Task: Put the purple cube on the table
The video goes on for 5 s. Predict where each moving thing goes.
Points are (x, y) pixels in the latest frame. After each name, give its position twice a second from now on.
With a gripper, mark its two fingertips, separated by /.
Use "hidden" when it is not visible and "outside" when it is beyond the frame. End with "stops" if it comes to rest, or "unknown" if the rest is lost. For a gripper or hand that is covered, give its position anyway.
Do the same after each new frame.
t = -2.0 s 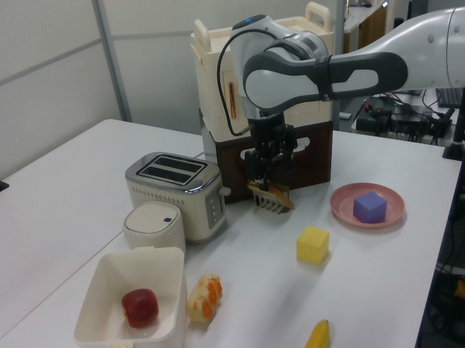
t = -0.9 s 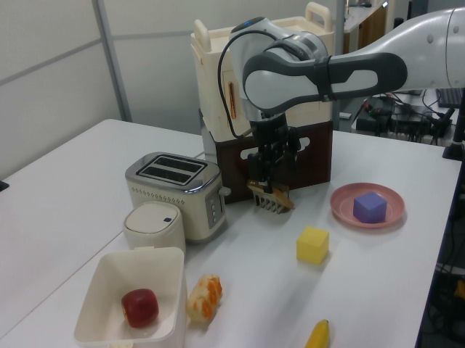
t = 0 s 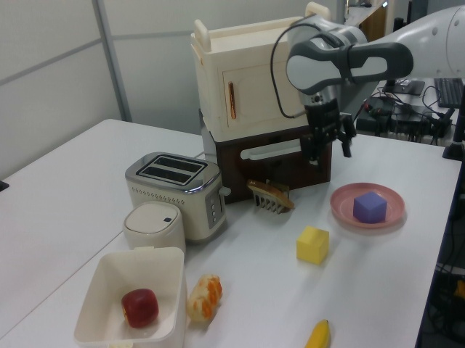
purple cube: (370, 207) (370, 207) (372, 203) (374, 203) (379, 207) (381, 209) (378, 209) (377, 210) (383, 209) (390, 207) (390, 205)
gripper: (347, 157)/(321, 172) (366, 184)/(340, 197) (377, 192)/(351, 204) (380, 193)/(355, 204) (379, 197)/(364, 206) (376, 194)/(371, 197) (378, 187)/(368, 193) (371, 184)/(364, 196) (369, 204)/(365, 218) (380, 201)/(379, 214) (390, 194)/(390, 205)

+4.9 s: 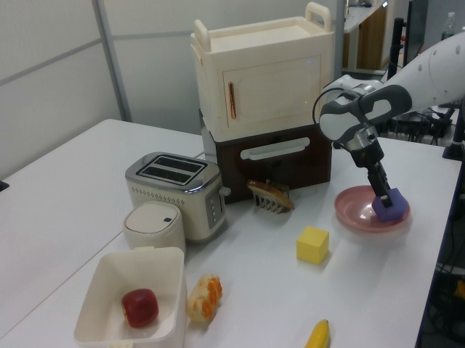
gripper: (390, 195)/(390, 206) (388, 193)/(388, 205) (376, 196)/(380, 209) (380, 203)/(383, 209) (384, 193)/(384, 194) (372, 179)/(373, 182) (361, 145)/(348, 159) (351, 135)/(329, 148) (348, 124)/(325, 138) (381, 151)/(360, 170) (411, 171)/(394, 189)

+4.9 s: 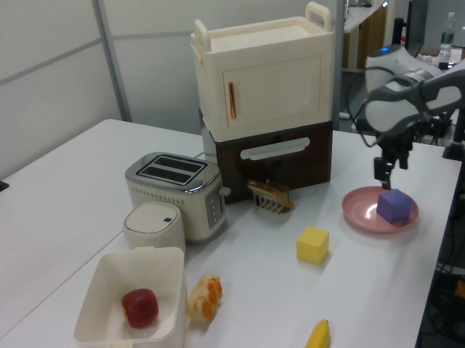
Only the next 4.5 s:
purple cube: (395, 206) (395, 206) (395, 206) (392, 206) (376, 203) (350, 218) (316, 248) (301, 260) stops
yellow cube: (312, 245) (312, 245) (312, 245) (312, 245) (312, 245) (309, 248) (285, 258) (266, 264) stops
gripper: (405, 169)/(389, 188) (423, 178)/(400, 194) (416, 183)/(389, 196) (410, 193)/(383, 207) (390, 199)/(374, 209) (345, 215)/(331, 227) (322, 237)/(307, 251) (296, 231)/(271, 253) (289, 204)/(266, 228) (291, 159)/(272, 180)

